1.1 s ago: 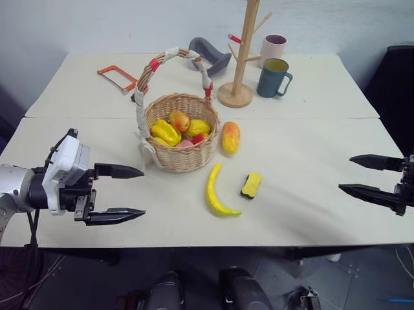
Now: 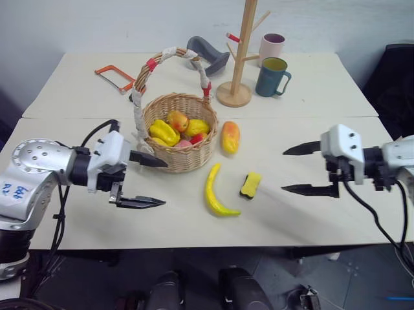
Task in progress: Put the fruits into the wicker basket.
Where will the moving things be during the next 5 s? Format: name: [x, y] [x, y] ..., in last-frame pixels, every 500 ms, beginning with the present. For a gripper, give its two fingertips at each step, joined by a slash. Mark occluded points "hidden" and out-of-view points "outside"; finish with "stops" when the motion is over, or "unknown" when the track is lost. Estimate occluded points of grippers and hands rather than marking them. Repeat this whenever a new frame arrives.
yellow and black sponge: [251, 185] [251, 186] [272, 188] [322, 193] [342, 200] hidden [344, 201] [342, 200] hidden [344, 201] [341, 198]
yellow banana: [216, 194] [216, 194] [216, 194] [216, 194] [216, 194] [216, 194] [216, 191] [226, 155] [179, 116] [166, 125] [161, 125]
left gripper: [168, 165]/[166, 203] [175, 165]/[173, 202] [179, 161]/[178, 197] [184, 158]/[185, 194] [182, 155]/[183, 190] [173, 157]/[174, 192] [171, 154]/[172, 190] [166, 145]/[173, 178] [179, 141]/[188, 173] [184, 141]/[192, 173] [188, 137]/[196, 169]
right gripper: [283, 153]/[281, 187] [255, 167]/[262, 191] [270, 178]/[274, 195] [332, 181]/[319, 198] [325, 176]/[309, 200] [243, 186]/[235, 211] [221, 199]/[219, 211] [238, 169]/[234, 180] [185, 125]/[181, 135] [258, 124]/[243, 141] [234, 128]/[220, 136]

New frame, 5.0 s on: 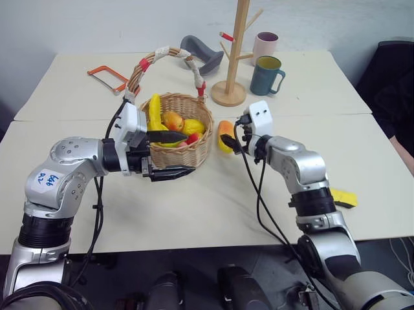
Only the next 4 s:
yellow banana: [161, 125] [159, 125] [161, 125] [158, 124] [153, 122] [175, 121] [229, 119] [283, 117] [310, 119]
orange-yellow mango: [226, 136] [226, 129] [195, 119] [164, 126] [158, 136] [180, 136] [236, 136] [292, 136] [318, 138]
wicker basket: [173, 124] [171, 124] [173, 124] [170, 125] [164, 125] [185, 126] [241, 126] [296, 127] [320, 128]
left gripper: [188, 137]/[196, 169] [183, 136]/[191, 166] [173, 133]/[184, 164] [167, 126]/[180, 157] [168, 120]/[181, 153] [177, 122]/[188, 155] [191, 126]/[199, 159] [206, 129]/[210, 163] [212, 130]/[215, 165]
right gripper: [234, 128]/[220, 136] [230, 128]/[219, 137] [204, 110]/[190, 126] [188, 101]/[174, 115] [196, 93]/[186, 97] [212, 94]/[203, 98] [271, 106]/[261, 110] [330, 118]/[320, 122] [364, 124]/[349, 129]

